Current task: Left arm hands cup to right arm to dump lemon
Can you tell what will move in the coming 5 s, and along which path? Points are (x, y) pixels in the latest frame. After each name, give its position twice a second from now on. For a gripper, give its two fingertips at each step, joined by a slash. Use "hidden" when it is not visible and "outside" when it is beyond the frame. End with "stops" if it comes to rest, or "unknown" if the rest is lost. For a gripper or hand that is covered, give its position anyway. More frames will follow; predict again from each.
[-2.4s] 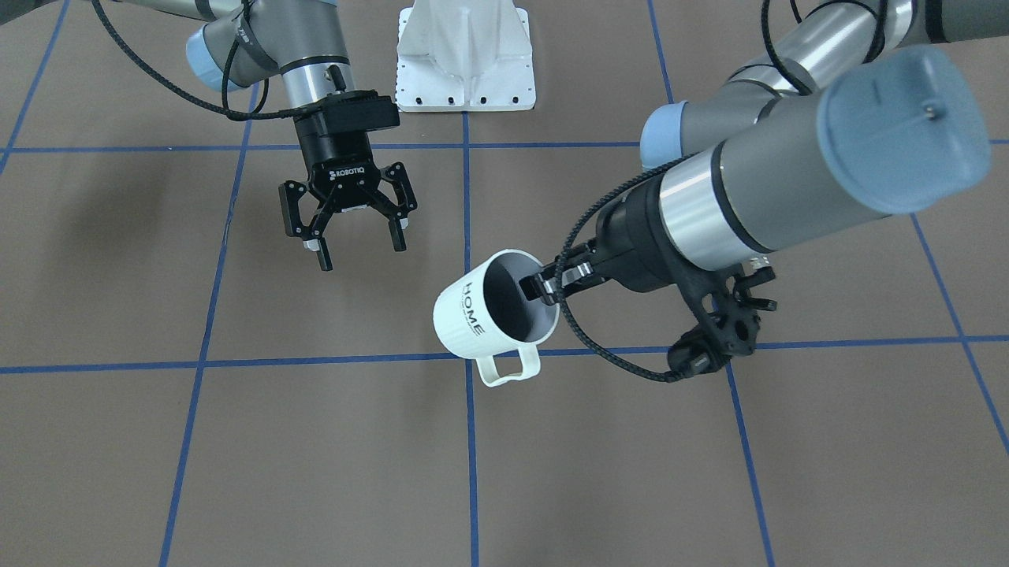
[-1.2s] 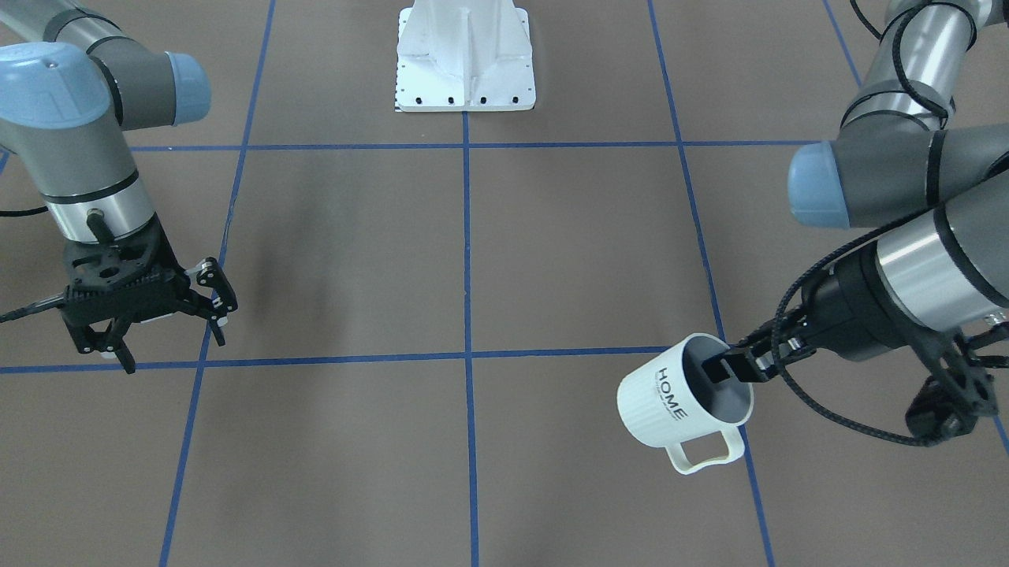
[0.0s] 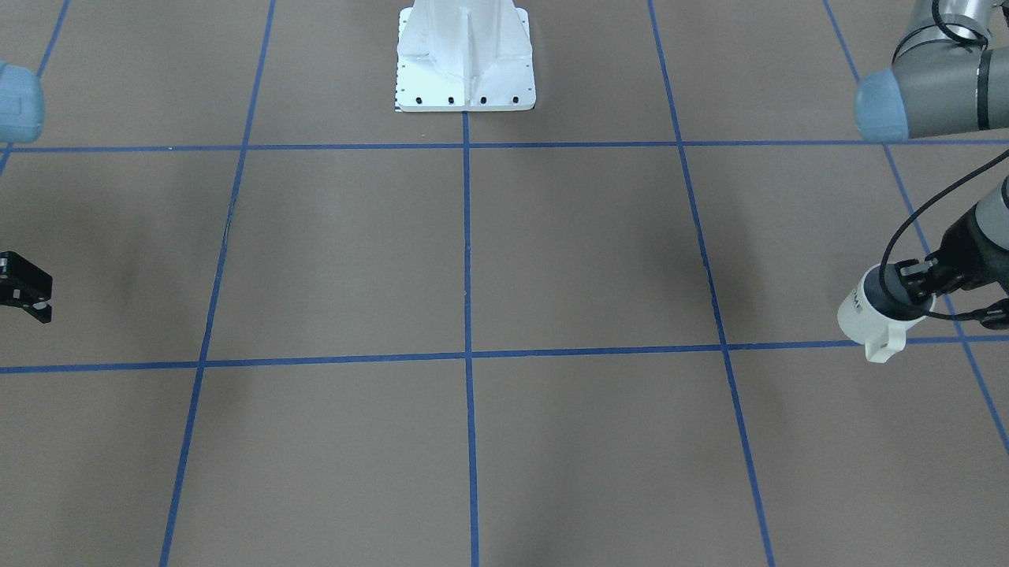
white HOME mug: (881, 312) (866, 278) (853, 255) (842, 256) (832, 256) stops
robot's left gripper: (919, 310)/(915, 310) (901, 249)/(897, 249) (890, 245)/(887, 246) (870, 248)/(868, 249) (854, 241)/(846, 243) (884, 208)/(841, 215) (958, 210)/(904, 212) outside/(989, 220) outside stops
robot's right gripper: (42, 319)/outside outside outside outside outside outside outside outside outside outside outside

